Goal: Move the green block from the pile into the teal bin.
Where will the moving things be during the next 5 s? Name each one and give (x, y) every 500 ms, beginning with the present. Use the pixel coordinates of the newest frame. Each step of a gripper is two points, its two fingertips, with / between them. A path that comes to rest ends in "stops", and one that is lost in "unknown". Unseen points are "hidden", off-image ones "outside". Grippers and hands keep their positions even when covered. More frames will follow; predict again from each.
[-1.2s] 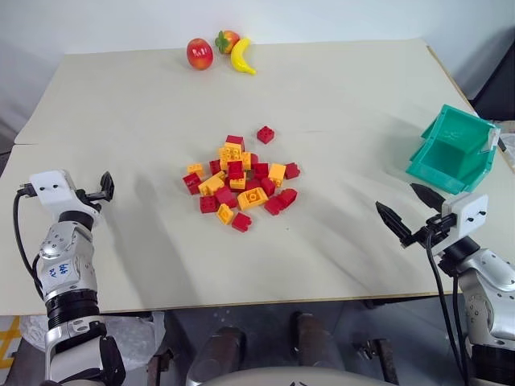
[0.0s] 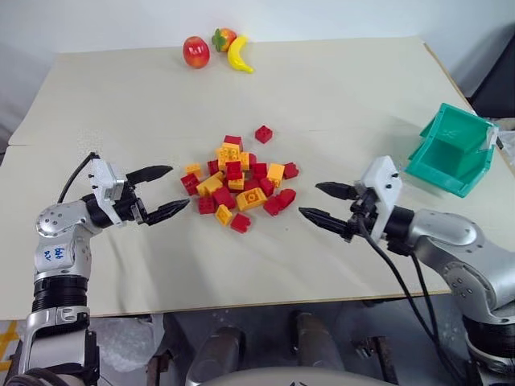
green block: hidden hidden hidden (210, 171) (217, 170) (224, 169) (219, 170) (214, 170) (209, 169) (205, 166) (200, 167)
red and yellow stacked block: (234, 174) (229, 175) hidden (216, 80) (224, 76) (232, 73) (226, 74) (220, 74) (212, 75) (210, 75) (206, 75)
long yellow block: (229, 153) (223, 154) hidden (209, 119) (215, 118) (221, 117) (216, 118) (210, 119) (203, 120) (201, 120) (198, 121)
small yellow block: (242, 161) (237, 162) hidden (183, 147) (190, 145) (197, 144) (192, 145) (187, 146) (181, 147) (179, 148) (176, 148)
curved red block: (233, 144) (227, 145) hidden (216, 149) (223, 148) (230, 146) (225, 147) (219, 148) (213, 149) (211, 149) (208, 150)
left gripper: (173, 168)/(190, 200) (167, 173)/(177, 207) (162, 166)/(172, 201) (163, 165)/(174, 200) (165, 168)/(176, 203) (167, 170)/(177, 205) (166, 171)/(177, 207) (165, 172)/(176, 209) (163, 173)/(175, 210) (163, 172)/(175, 209) (164, 169)/(176, 206)
right gripper: (299, 208)/(315, 185) (224, 175)/(230, 169) (200, 171)/(204, 164) (235, 169)/(239, 158) (292, 182)/(301, 163) (344, 195)/(359, 163) (284, 191)/(297, 162) (224, 187)/(236, 161) (199, 181)/(210, 159) (201, 169)/(211, 158) (195, 171)/(205, 159)

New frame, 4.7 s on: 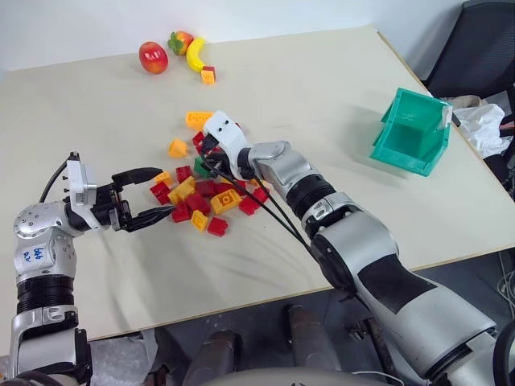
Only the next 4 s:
green block: (203, 166) (199, 168) (198, 169) (198, 169) (197, 167) (262, 157) (377, 143) hidden hidden
red and yellow stacked block: (208, 75) (205, 76) (205, 76) (204, 76) (204, 76) (214, 75) (229, 74) (235, 73) (237, 70)
long yellow block: (200, 121) (196, 121) (196, 121) (196, 121) (196, 121) (205, 120) (219, 118) (225, 117) (226, 114)
small yellow block: (178, 148) (175, 149) (174, 149) (174, 149) (174, 149) (182, 147) (196, 144) hidden hidden
curved red block: (209, 150) (207, 150) (207, 150) (206, 150) (206, 150) (215, 149) (229, 147) (234, 146) (236, 145)
left gripper: (163, 170)/(175, 207) (165, 168)/(177, 205) (165, 168)/(178, 204) (165, 167)/(178, 203) (166, 167)/(179, 203) (192, 162)/(204, 198) (229, 154)/(241, 190) (243, 146)/(255, 181) (246, 136)/(262, 169)
right gripper: (201, 165)/(209, 157) (192, 175)/(202, 161) (197, 172)/(207, 159) (195, 177)/(206, 160) (198, 175)/(205, 161) (264, 165)/(271, 152) (377, 154)/(388, 140) (412, 144)/(429, 129) (401, 150)/(433, 123)

